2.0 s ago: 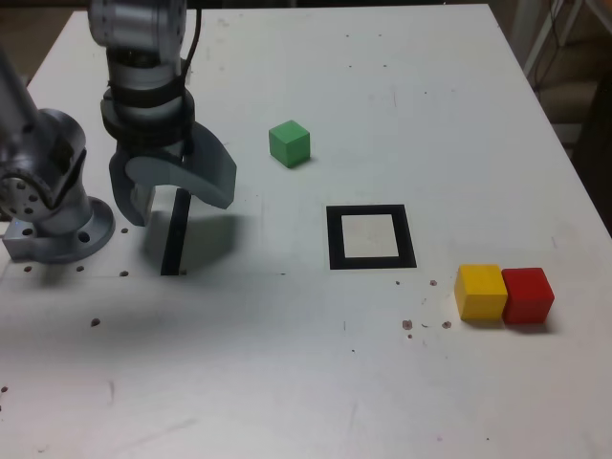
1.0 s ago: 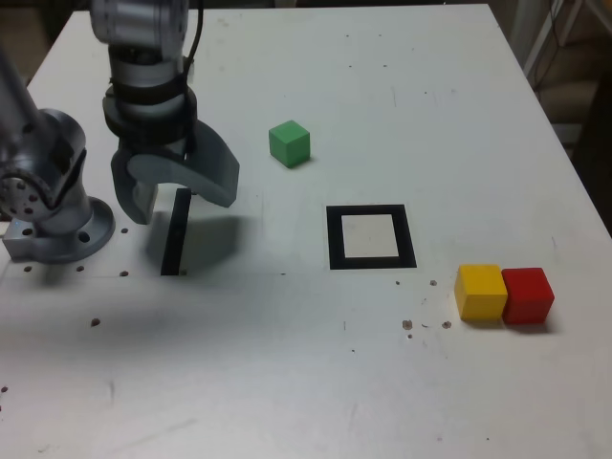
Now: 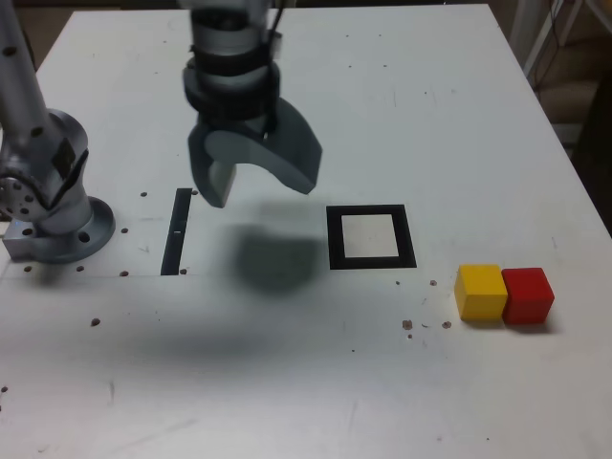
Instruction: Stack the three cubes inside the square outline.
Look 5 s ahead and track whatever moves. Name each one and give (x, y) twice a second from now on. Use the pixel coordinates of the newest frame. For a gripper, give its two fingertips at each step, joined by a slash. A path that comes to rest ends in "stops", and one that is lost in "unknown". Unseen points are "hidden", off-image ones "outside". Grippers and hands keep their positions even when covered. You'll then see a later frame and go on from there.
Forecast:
gripper: (313, 209)/(228, 194) (374, 209)/(287, 185) (442, 220)/(351, 190) (507, 252)/(413, 212) (557, 280)/(464, 229) (597, 289)/(505, 233) (575, 304)/(514, 231) (568, 324)/(517, 248) (574, 345)/(529, 276) (567, 321)/(544, 286) (562, 321)/(540, 288)

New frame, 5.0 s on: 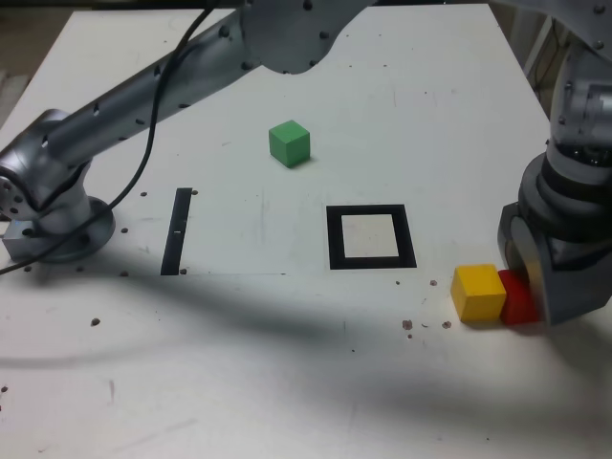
red cube: (523, 296) (515, 289) (495, 236) (437, 192) (410, 197) (384, 203) (374, 211) (369, 220) stops
gripper: (562, 321)/(540, 288) (556, 312)/(535, 279) (543, 252)/(517, 222) (476, 196)/(445, 175) (418, 176)/(384, 163) (385, 187)/(351, 180) (392, 204)/(359, 202) (400, 214)/(348, 209) (423, 198)/(345, 193) (467, 169)/(379, 163) (534, 224)/(435, 202)

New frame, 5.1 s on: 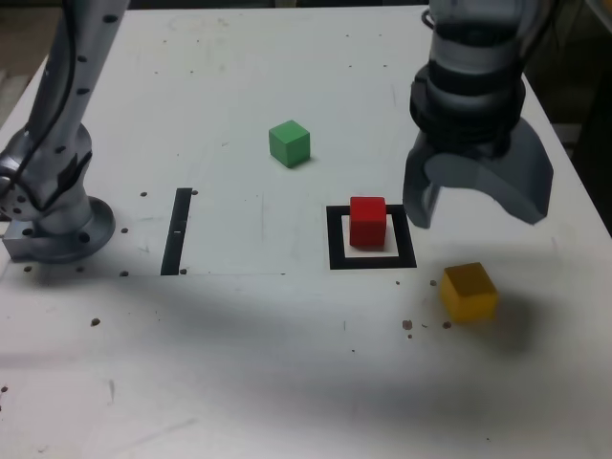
yellow cube: (468, 293) (468, 293) (468, 293) (467, 293) (464, 292) (454, 284) (434, 258) (401, 218) (368, 179) (370, 186) (367, 196)
gripper: (535, 235)/(435, 213) (517, 259)/(418, 246) (508, 289)/(414, 283) (485, 302)/(420, 297) (457, 302)/(429, 300) (458, 301)/(431, 299) (429, 255)/(399, 250) (386, 214)/(357, 208) (381, 190)/(354, 185) (384, 196)/(357, 191) (428, 212)/(347, 194)

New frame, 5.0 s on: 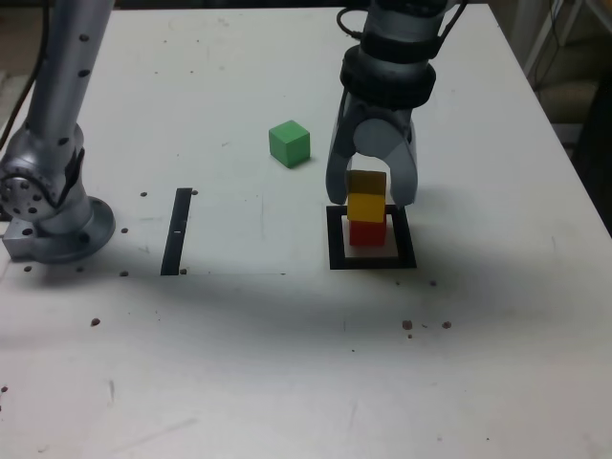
green cube: (290, 143) (290, 143) (290, 143) (290, 143) (290, 143) (290, 143) (290, 143) (295, 141) (299, 139) (324, 135) (353, 130)
gripper: (428, 212)/(347, 194) (432, 183)/(346, 169) (368, 138)/(288, 126) (332, 117)/(261, 114) (316, 143)/(256, 137) (290, 153)/(261, 149) (285, 148)/(266, 146) (283, 149)/(266, 147) (297, 145)/(278, 142) (333, 123)/(311, 118) (362, 134)/(339, 128)

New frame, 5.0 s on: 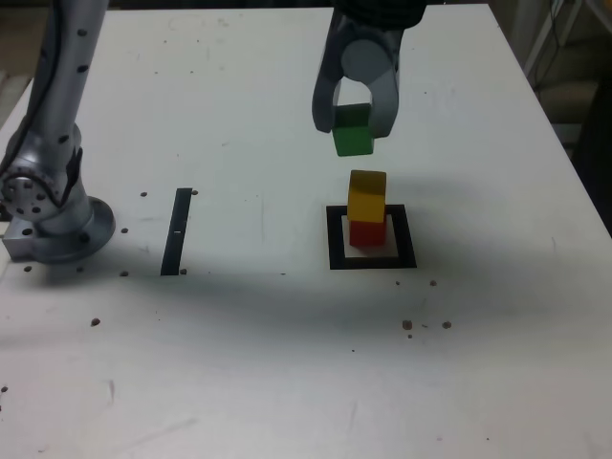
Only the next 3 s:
green cube: (353, 130) (359, 148) (365, 165) stops
gripper: (362, 134)/(339, 128) (371, 155)/(346, 148) (429, 174)/(344, 148) (421, 151)/(332, 128) (349, 128)/(259, 110) (273, 160)/(185, 145) (231, 213)/(146, 199)

